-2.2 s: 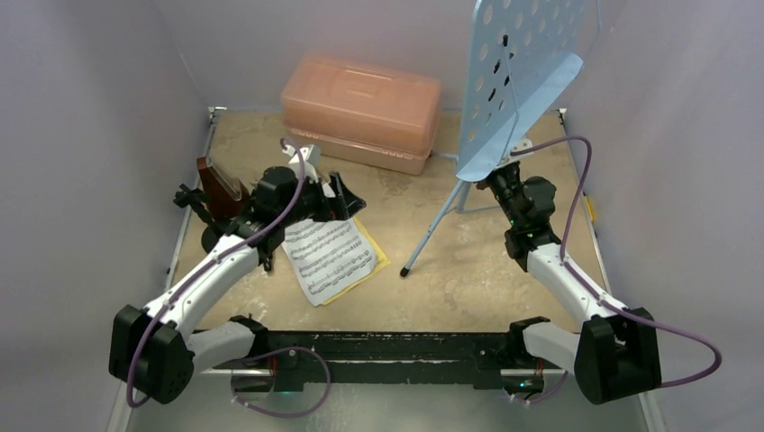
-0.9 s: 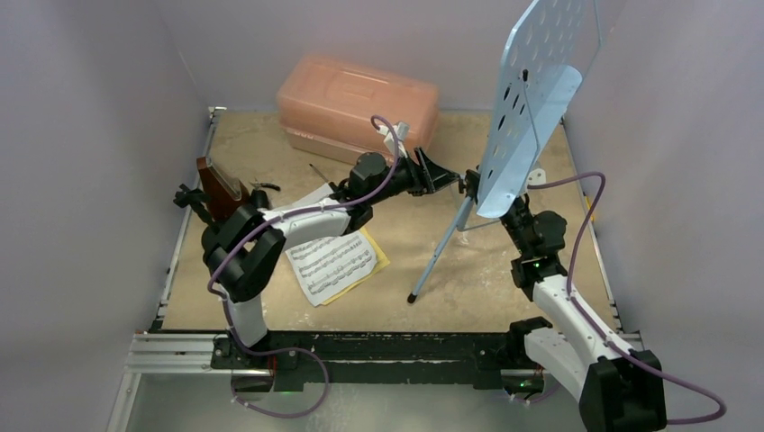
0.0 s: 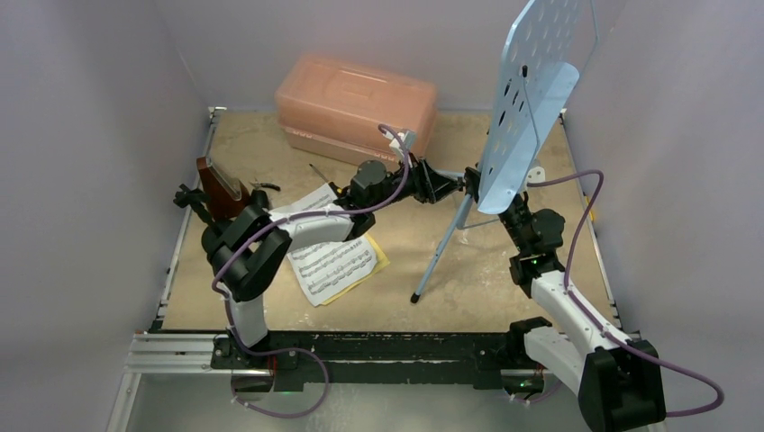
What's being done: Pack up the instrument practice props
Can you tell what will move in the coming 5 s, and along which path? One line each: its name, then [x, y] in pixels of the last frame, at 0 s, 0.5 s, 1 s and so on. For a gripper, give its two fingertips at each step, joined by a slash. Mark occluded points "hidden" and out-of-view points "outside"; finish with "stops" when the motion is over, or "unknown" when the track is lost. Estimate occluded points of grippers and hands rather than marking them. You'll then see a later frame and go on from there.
robot's left gripper: [452, 180]/[460, 183] [439, 172]/[453, 204] [453, 173]/[459, 200] [460, 179]/[462, 196] [464, 181]/[465, 191] [465, 188]/[465, 190] [465, 186]/[465, 187] [466, 181]/[468, 181] [464, 177]/[468, 177] stops

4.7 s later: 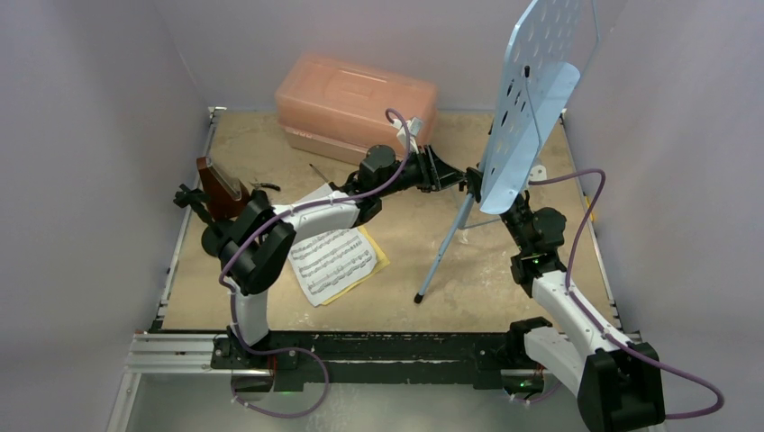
robot's left gripper: [459, 175]/[465, 175] [460, 174]/[464, 174] [456, 179]/[458, 177] [435, 176]/[443, 175] [445, 177]/[453, 179] [449, 171]/[455, 173] [453, 172]/[459, 174] [452, 170]/[456, 170] [432, 189]/[442, 191] [428, 167]/[441, 187] [444, 177]/[450, 201]

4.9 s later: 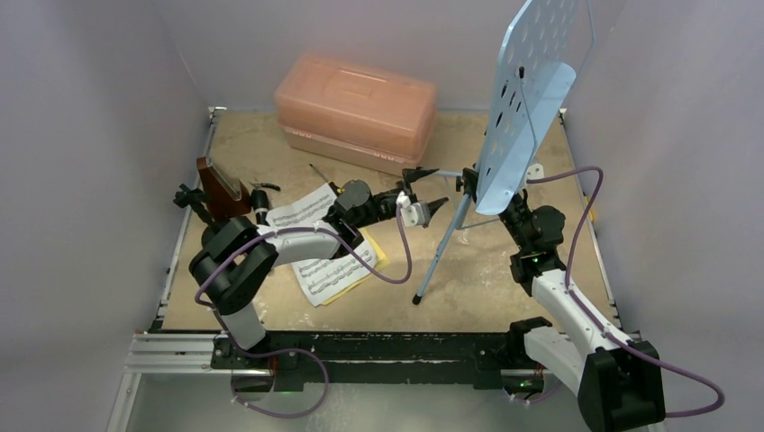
robot's left gripper: [442, 174]/[448, 198] [458, 179]/[460, 197] [462, 181]/[463, 191] [467, 185]/[467, 188] [462, 186]/[463, 190] [460, 182]/[462, 185] [456, 179]/[461, 181] [457, 178]/[460, 178] [453, 176]/[458, 176] [435, 182]/[443, 182] [432, 173]/[448, 189]

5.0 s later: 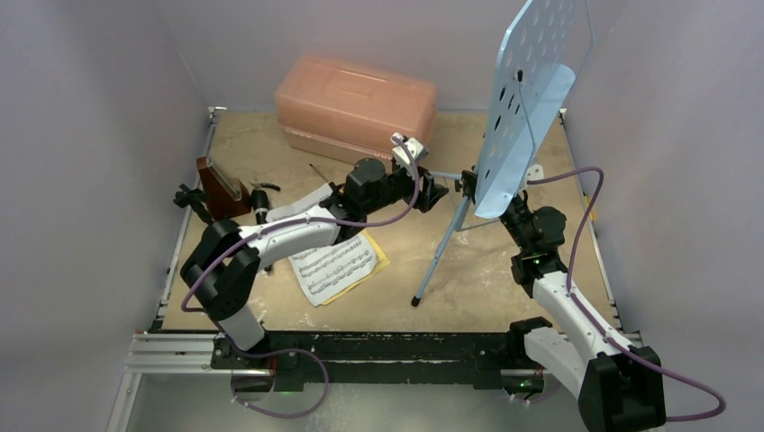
robot's left gripper: [432, 174]/[448, 189] [448, 180]/[457, 203] [458, 181]/[461, 194] [463, 185]/[463, 185] [458, 176]/[463, 185] [450, 179]/[457, 195] [454, 188]/[457, 209] [457, 185]/[459, 202] [461, 185]/[462, 198] [462, 187]/[463, 190] [462, 186]/[463, 188]

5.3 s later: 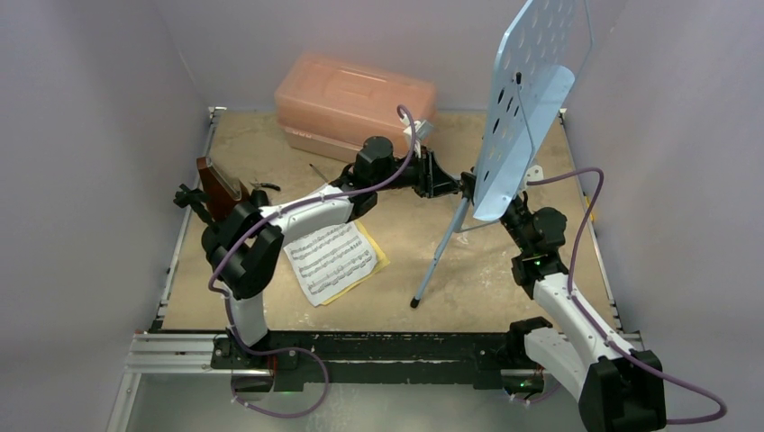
robot's left gripper: [458, 184]/[461, 186] [457, 181]/[461, 181] [455, 177]/[460, 177] [449, 186]/[455, 186] [452, 196]/[459, 200] [451, 185]/[459, 193] [455, 182]/[460, 185] [453, 175]/[457, 177] [448, 180]/[453, 181] [454, 192]/[461, 196] [449, 196]/[458, 206]

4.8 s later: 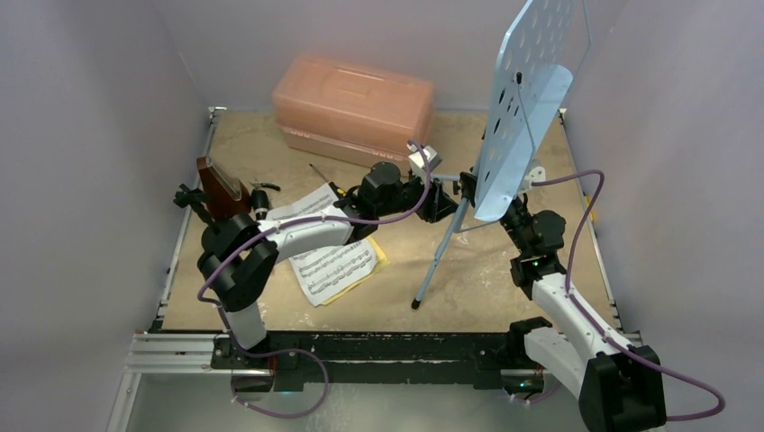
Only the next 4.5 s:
robot's left gripper: [453, 200]/[461, 208] [449, 188]/[459, 201] [452, 183]/[460, 194] [456, 186]/[459, 190] [457, 187]/[460, 189] [446, 162]/[455, 168] [439, 171]/[447, 194] [455, 181]/[456, 199] [462, 187]/[462, 192] [462, 187]/[462, 189]

